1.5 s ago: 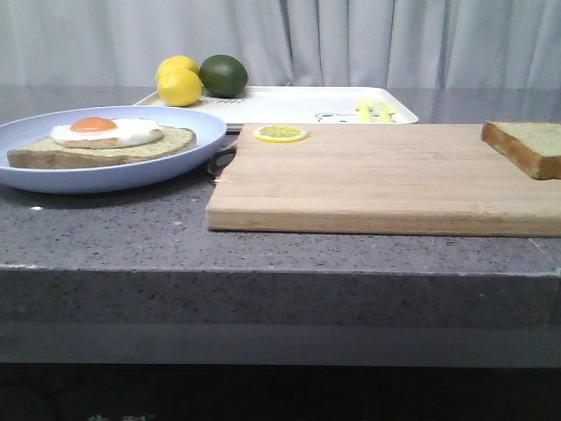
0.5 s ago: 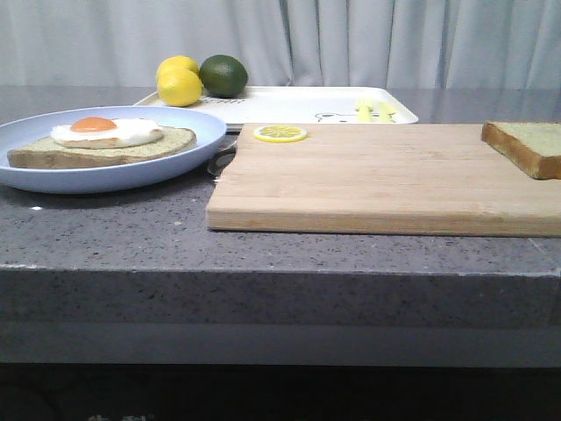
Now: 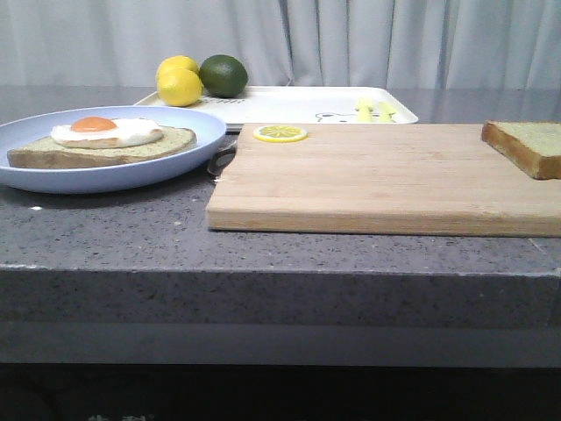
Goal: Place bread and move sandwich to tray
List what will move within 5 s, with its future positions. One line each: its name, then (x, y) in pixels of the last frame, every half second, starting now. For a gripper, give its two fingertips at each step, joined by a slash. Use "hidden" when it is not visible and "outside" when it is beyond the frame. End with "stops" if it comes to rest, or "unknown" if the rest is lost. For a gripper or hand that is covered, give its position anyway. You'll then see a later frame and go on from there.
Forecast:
plain bread slice: (554, 148) (554, 148) (554, 148) (554, 148) (554, 148) (554, 148) (554, 148) (543, 148) (481, 36) (216, 29) (86, 99)

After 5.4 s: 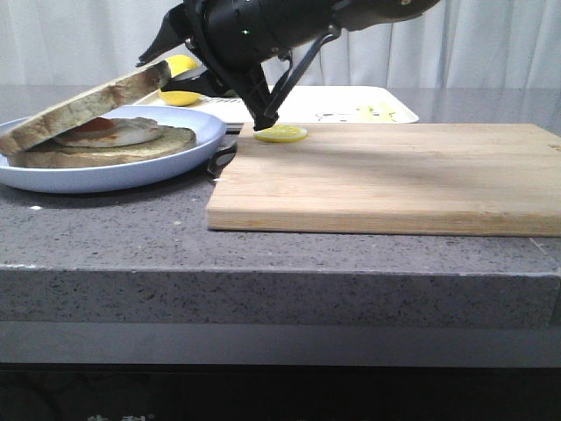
plain bread slice: (83, 107) (89, 114) (89, 113) (89, 113) (89, 113) (89, 113) (89, 113) (85, 106) (82, 99) (73, 76) (153, 15)
light blue plate: (100, 149) (100, 149) (100, 149) (100, 149) (100, 149) (100, 149) (100, 149) (96, 144) (92, 138) (84, 116) (156, 41)
toasted bread slice: (102, 148) (102, 148) (102, 148) (102, 148) (102, 148) (102, 148) (102, 148) (97, 142) (93, 136) (84, 113) (157, 41)
fried egg: (107, 132) (107, 132) (107, 132) (107, 132) (107, 132) (107, 132) (107, 132) (101, 127) (95, 122) (82, 100) (157, 30)
left gripper: outside outside outside outside outside outside (4, 137)/(0, 162) outside outside outside (103, 17)/(92, 25)
right gripper: (138, 64)/(161, 89) (216, 38)/(245, 61) outside outside outside outside outside outside outside outside outside

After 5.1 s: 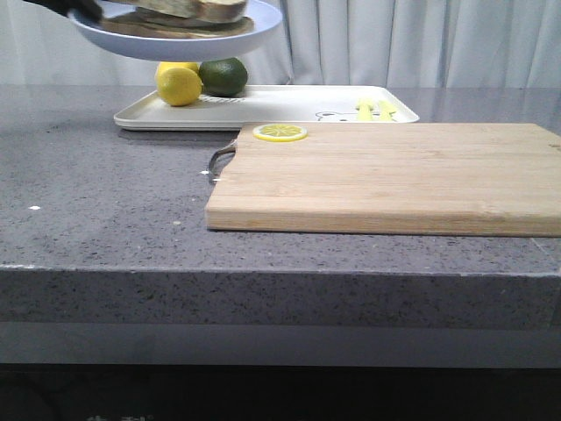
plain bread slice: (175, 3) (246, 41) (250, 52) (254, 62) (260, 76) stops
light blue plate: (176, 26) (253, 69) (257, 77) (262, 85) (266, 101) stops
toasted bread slice: (177, 26) (253, 69) (257, 77) (262, 86) (266, 100) stops
fried egg: (179, 16) (252, 59) (257, 68) (262, 78) (267, 90) stops
left gripper: (103, 17)/(92, 25) (187, 67)/(177, 75) (195, 76)/(184, 84) (203, 85)/(192, 94) (210, 82)/(192, 95) (193, 40)/(183, 50) outside outside outside outside outside

